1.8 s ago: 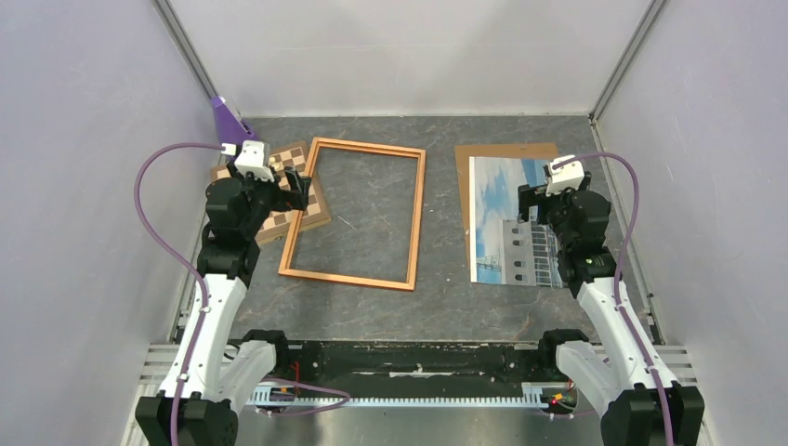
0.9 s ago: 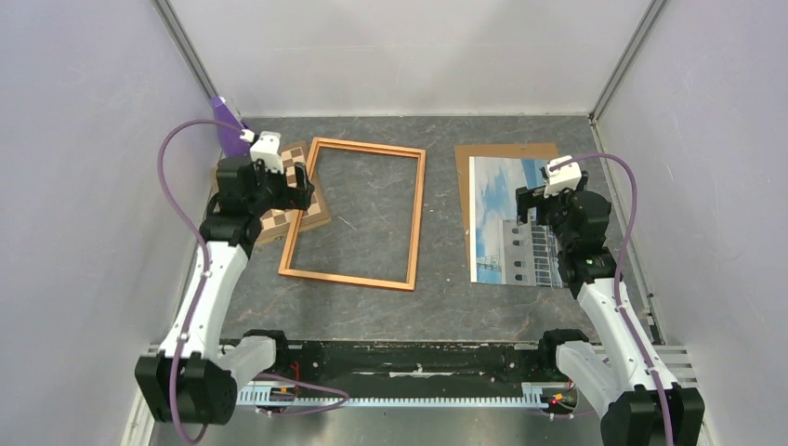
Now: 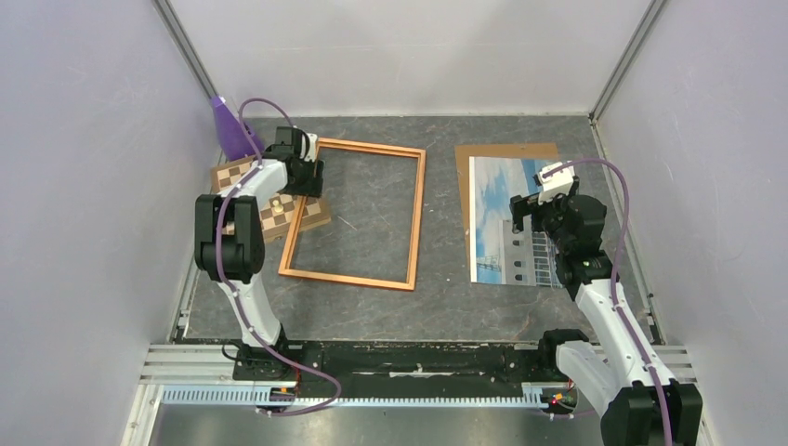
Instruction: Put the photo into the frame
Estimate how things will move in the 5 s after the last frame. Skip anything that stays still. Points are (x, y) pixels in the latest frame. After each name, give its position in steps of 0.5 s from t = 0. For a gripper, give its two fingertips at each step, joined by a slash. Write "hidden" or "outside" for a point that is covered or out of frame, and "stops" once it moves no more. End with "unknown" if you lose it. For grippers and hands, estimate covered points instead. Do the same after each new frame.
wooden picture frame: (357, 213) (364, 214) (383, 223) (399, 230) stops
robot's left gripper: (295, 193)/(318, 196) (307, 199)/(311, 199) (322, 208)/(322, 208) (342, 221)/(342, 221) (337, 221)/(337, 221) (327, 223)/(343, 220) (349, 192)/(374, 194) (444, 201)/(464, 210) (467, 224)/(486, 234) (468, 236)/(487, 247) (470, 235)/(489, 246)
robot's right gripper: (511, 204)/(547, 191) (510, 205)/(547, 192) (512, 205)/(548, 192) (517, 208)/(554, 196) (524, 209)/(562, 198) (555, 218)/(594, 213) (573, 247)/(612, 248) (584, 261)/(622, 265) (580, 269)/(615, 273) (591, 268)/(625, 269) (591, 268)/(623, 266)

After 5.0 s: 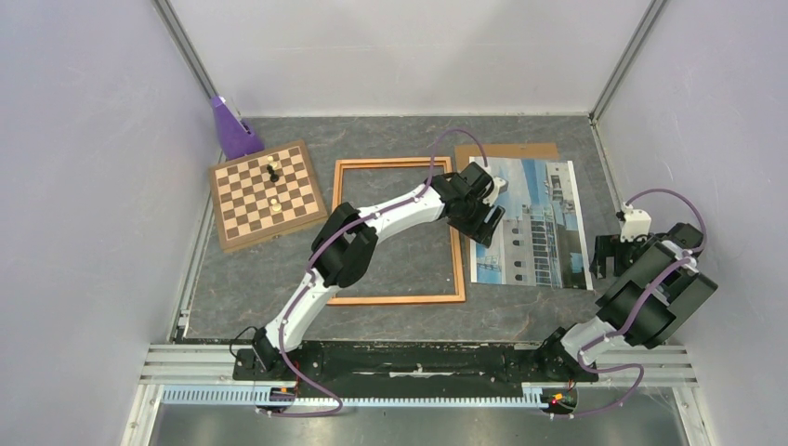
robot's left gripper: (470, 234)/(489, 246) (481, 232)/(498, 250) (475, 241)/(490, 261) stops
robot's right gripper: (590, 268)/(622, 266) (582, 271)/(612, 269) (585, 272)/(614, 271) (587, 268)/(614, 265) (585, 264)/(608, 259) (587, 263)/(607, 258) (577, 271)/(591, 268) (575, 271)/(592, 270) (583, 289)/(616, 280) (605, 300)/(635, 277) (608, 300)/(628, 272)

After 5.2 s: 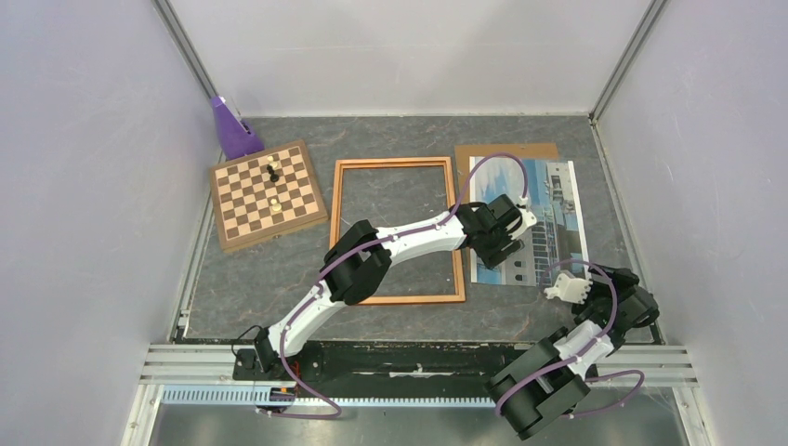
robot's left gripper: (482, 244)/(495, 263) (483, 246)/(495, 266) (483, 246)/(495, 267) (476, 241)/(489, 263) (474, 247)/(490, 263) (489, 243)/(509, 247) (490, 244)/(511, 245) (492, 243)/(512, 244) (492, 242)/(513, 242) (496, 239)/(516, 238) (499, 240)/(518, 238)
robot's right gripper: (610, 295)/(623, 268) (618, 279)/(628, 254) (607, 281)/(638, 263) (596, 286)/(632, 279) (587, 287)/(619, 284) (585, 277)/(616, 273) (591, 267)/(625, 265) (594, 260)/(626, 261) (592, 254)/(623, 253) (588, 252)/(617, 250) (586, 254)/(614, 249)

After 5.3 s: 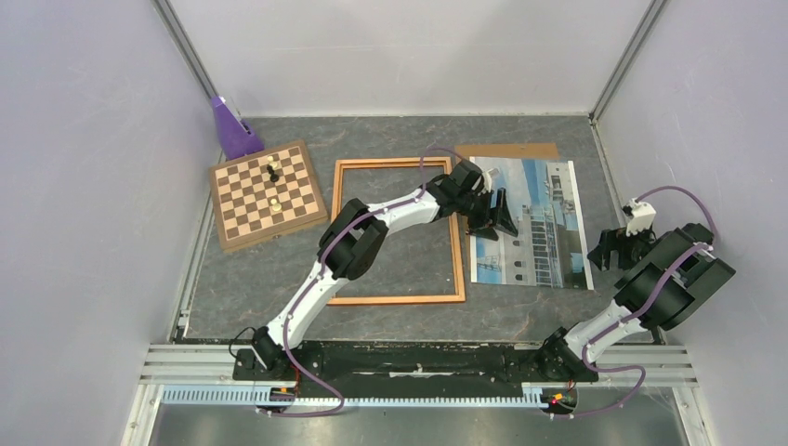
robot's left gripper: (499, 241)/(517, 236) (499, 243)/(516, 237) (497, 244)/(515, 240) (498, 244)/(515, 241) (501, 248)/(517, 245) (501, 257)/(514, 252) (486, 247)/(501, 244) (482, 237)/(500, 238) (485, 219)/(506, 222) stops
robot's right gripper: (587, 256)/(614, 249) (588, 259)/(613, 249) (577, 262)/(595, 255) (568, 263)/(583, 258) (562, 265)/(576, 261) (562, 263)/(576, 260) (567, 262)/(583, 258) (575, 261)/(596, 257) (591, 254)/(619, 251) (580, 260)/(606, 258) (577, 248)/(599, 246)

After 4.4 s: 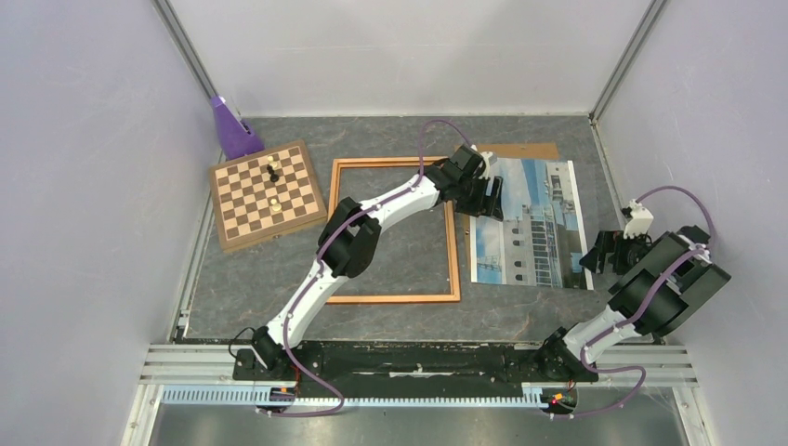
robot's right gripper: (580, 261)/(607, 259) (577, 249)/(599, 247) (579, 247)/(599, 244) (580, 253)/(598, 252) (581, 244)/(596, 244) (578, 253)/(590, 252) (574, 256)/(586, 257) (578, 254)/(592, 257) (580, 263)/(592, 266) (591, 265)/(596, 267) (595, 262)/(596, 262)

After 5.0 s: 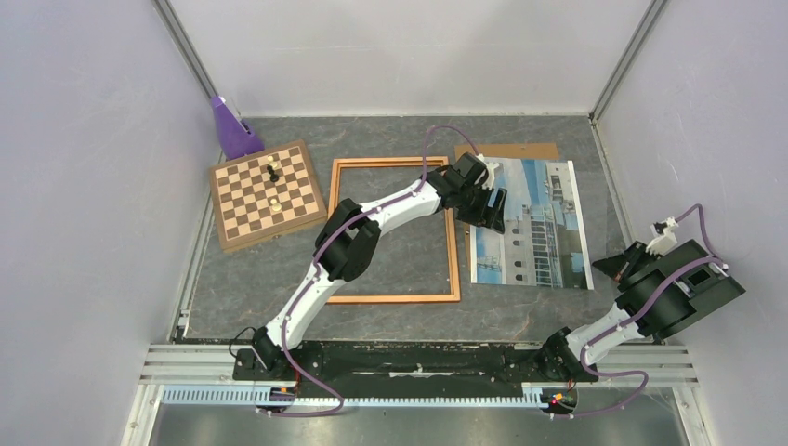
clear plastic sheet: (532, 222) (534, 221) (542, 216) (544, 195) (525, 184) (510, 182) (504, 180) (494, 180) (486, 188) (480, 192) (479, 193)
robot's left gripper: (481, 225)/(502, 231) (476, 214)/(498, 220) (484, 196)/(506, 205) (482, 160)/(508, 169) (475, 150)/(502, 149) (474, 153)/(499, 145) (477, 134)/(499, 123) (481, 119)/(502, 108) (468, 148)/(491, 136) (459, 157)/(480, 143) (461, 154)/(477, 143)
robot's right gripper: (596, 262)/(596, 262) (597, 257)/(597, 257) (610, 238)/(610, 238) (607, 179)/(607, 179) (561, 160)/(561, 160) (536, 168)/(536, 168) (527, 168)/(528, 168) (509, 168)/(510, 168) (492, 172)/(493, 171) (483, 174)/(486, 173) (480, 177)/(484, 175)

